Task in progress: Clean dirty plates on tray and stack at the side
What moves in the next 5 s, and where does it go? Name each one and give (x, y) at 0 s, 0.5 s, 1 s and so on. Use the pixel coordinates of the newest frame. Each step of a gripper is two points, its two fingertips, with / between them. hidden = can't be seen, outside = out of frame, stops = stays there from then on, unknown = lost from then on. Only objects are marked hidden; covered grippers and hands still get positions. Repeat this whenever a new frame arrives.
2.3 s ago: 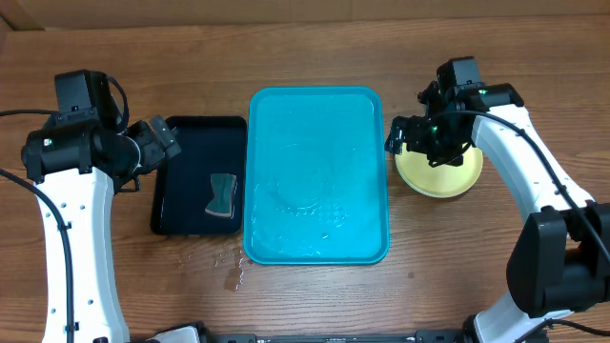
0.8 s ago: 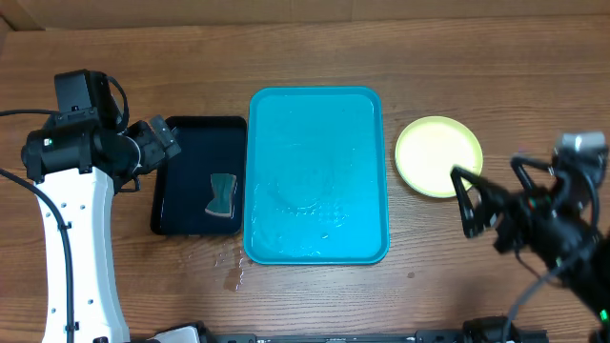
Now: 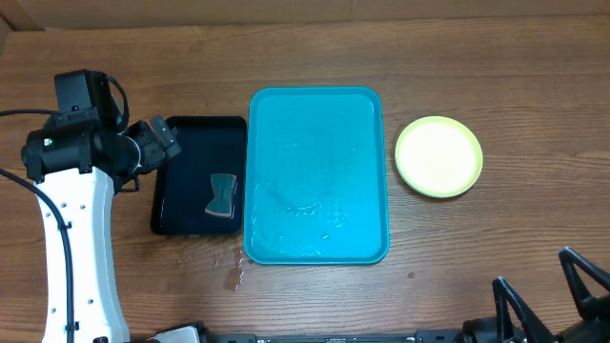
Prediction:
robot's right gripper: (497, 275)/(560, 248) (476, 265)/(535, 241) (467, 235)/(526, 206) (461, 212)/(521, 181) (434, 200)/(484, 177) (418, 204)/(462, 189) stops

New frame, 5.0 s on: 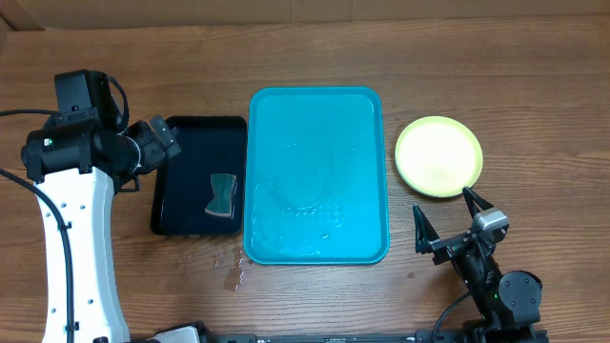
robot's left gripper: (127, 175)/(172, 145) (128, 175)/(173, 145) (147, 167)/(197, 142) (147, 178)/(201, 155) (163, 236)/(212, 217) (138, 190)/(191, 185) (120, 192)/(179, 202) (155, 188)/(203, 188) (168, 203)/(218, 200) stops

